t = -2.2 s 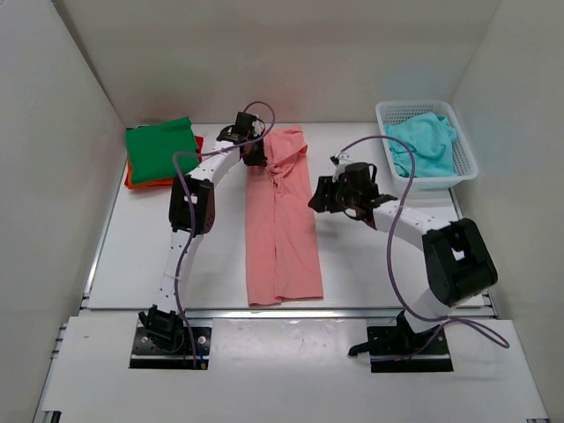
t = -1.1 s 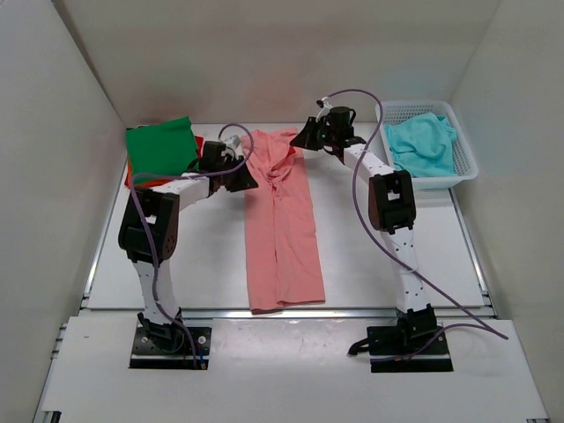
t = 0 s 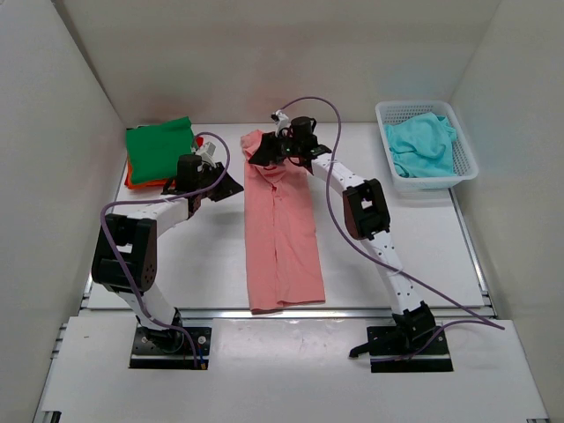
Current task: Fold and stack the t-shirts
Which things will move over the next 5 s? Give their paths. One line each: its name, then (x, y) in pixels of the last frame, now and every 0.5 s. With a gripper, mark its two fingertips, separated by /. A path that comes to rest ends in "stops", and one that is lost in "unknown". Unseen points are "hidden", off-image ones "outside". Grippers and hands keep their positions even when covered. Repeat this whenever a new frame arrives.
pink t-shirt: (281, 224) (281, 223) (281, 223) (281, 223) (280, 224) (281, 218) (281, 203) (281, 200) (281, 199) (281, 199) (276, 217)
robot's left gripper: (239, 189)/(242, 188) (245, 209)/(252, 208) (239, 274)/(249, 274) (246, 302)/(255, 302) (254, 309)/(254, 309) (250, 272)/(250, 272) (251, 218)/(251, 218) (238, 206)/(245, 202) (233, 261)/(242, 258) (251, 251)/(251, 251) (244, 270)/(244, 270)
robot's right gripper: (250, 162)/(259, 158) (278, 153)/(291, 149) (307, 267)/(320, 266) (313, 287)/(328, 288) (307, 307)/(309, 307) (303, 271)/(305, 271) (311, 217)/(313, 218) (319, 206)/(329, 209) (311, 257)/(325, 261) (310, 254)/(312, 254) (313, 288)/(315, 288)

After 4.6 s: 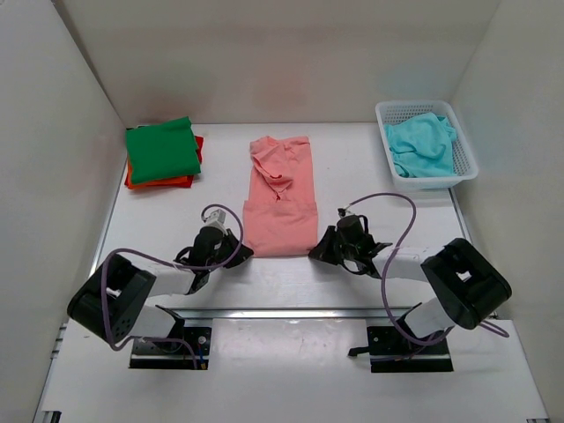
pink t-shirt: (281, 199) (275, 222) (273, 227) (270, 230) (269, 226) (270, 208) (270, 193) (271, 195) (271, 197) (272, 206) (267, 206)
robot's left gripper: (252, 251)/(252, 251) (244, 272)/(244, 272) (243, 274)/(243, 274) (241, 281)/(241, 281) (238, 277)/(238, 277) (236, 216)/(236, 216) (225, 160)/(241, 146) (224, 187)/(242, 176) (237, 186)/(260, 184) (239, 198)/(262, 202) (250, 205)/(250, 205)
robot's right gripper: (309, 254)/(311, 255) (314, 291)/(316, 291) (312, 286)/(321, 289) (301, 289)/(303, 290) (296, 257)/(298, 257) (302, 205)/(303, 205) (294, 137)/(305, 138) (305, 175)/(319, 177) (311, 185)/(323, 187) (321, 185)/(334, 187) (334, 185)/(346, 187)

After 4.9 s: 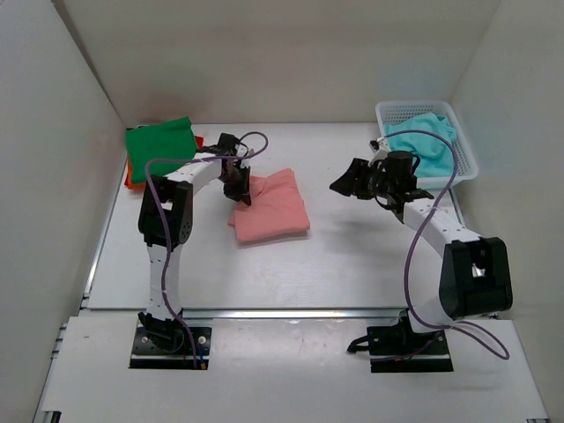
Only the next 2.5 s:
pink t-shirt: (270, 208) (258, 199) (216, 156) (170, 144) (165, 142) (161, 144)
robot's left gripper: (249, 204)/(249, 204) (238, 182)/(241, 183) (198, 138)/(201, 138) (147, 131)/(150, 130) (132, 133)/(138, 132) (136, 133)/(163, 128)
robot's right gripper: (331, 185)/(343, 187) (336, 193)/(348, 194) (329, 199)/(340, 199) (325, 204)/(335, 204) (312, 214)/(321, 215) (323, 214)/(334, 215)

